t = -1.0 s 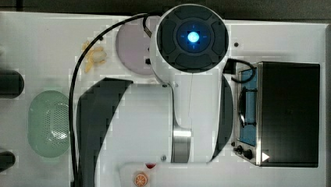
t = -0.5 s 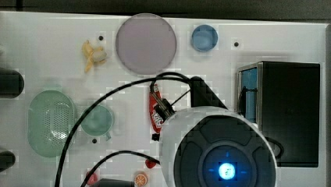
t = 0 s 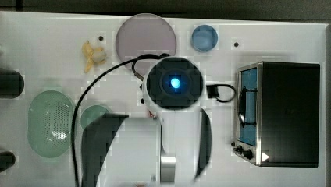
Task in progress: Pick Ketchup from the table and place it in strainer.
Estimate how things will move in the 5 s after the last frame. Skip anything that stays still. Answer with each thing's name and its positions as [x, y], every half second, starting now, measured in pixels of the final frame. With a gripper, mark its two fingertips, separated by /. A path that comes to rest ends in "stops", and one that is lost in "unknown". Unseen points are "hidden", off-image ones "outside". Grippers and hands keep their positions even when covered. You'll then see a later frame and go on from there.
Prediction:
red ketchup bottle: [157, 109] hidden hidden hidden hidden hidden hidden [87, 102] [45, 129] [45, 128] [57, 127]
gripper: [179, 114]/[154, 95] [172, 117]/[149, 111] [173, 107]/[150, 108] [173, 109]/[153, 112] [168, 112]/[151, 115] [170, 114]/[154, 116] [163, 96]/[144, 100] [97, 98]/[76, 101] [52, 127]/[32, 130] [52, 129]/[32, 131] [65, 132]/[40, 132]

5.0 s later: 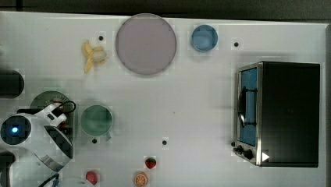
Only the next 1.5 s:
gripper: [65, 132]/[41, 133] [68, 123]/[41, 122] [94, 108]/[65, 95] [181, 99]/[158, 73]

